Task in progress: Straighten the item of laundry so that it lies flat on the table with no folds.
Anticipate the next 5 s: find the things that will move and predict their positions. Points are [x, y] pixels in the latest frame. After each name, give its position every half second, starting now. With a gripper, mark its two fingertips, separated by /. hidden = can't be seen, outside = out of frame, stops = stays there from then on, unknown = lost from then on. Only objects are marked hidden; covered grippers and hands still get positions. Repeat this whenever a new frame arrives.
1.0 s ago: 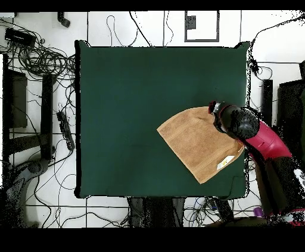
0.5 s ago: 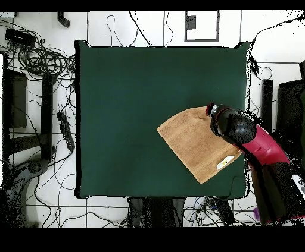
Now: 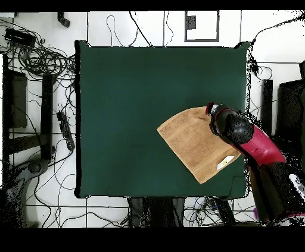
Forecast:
gripper: [212, 103]/[221, 107] [213, 102]/[221, 106] [211, 103]/[219, 107] [207, 105]/[215, 109] [207, 105]/[215, 109] [209, 105]/[214, 108] [211, 105]/[211, 105] [211, 105]/[211, 105] [204, 101]/[211, 105] [204, 104]/[211, 109] [202, 109]/[209, 114]

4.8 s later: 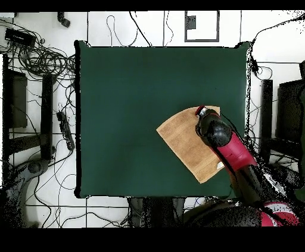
gripper: [203, 107]/[210, 112] [202, 114]/[209, 119] [205, 120]/[212, 125] [207, 120]/[213, 126] [207, 120]/[213, 125] [207, 120]/[213, 125] [208, 120]/[214, 125] [213, 123]/[213, 123] stops

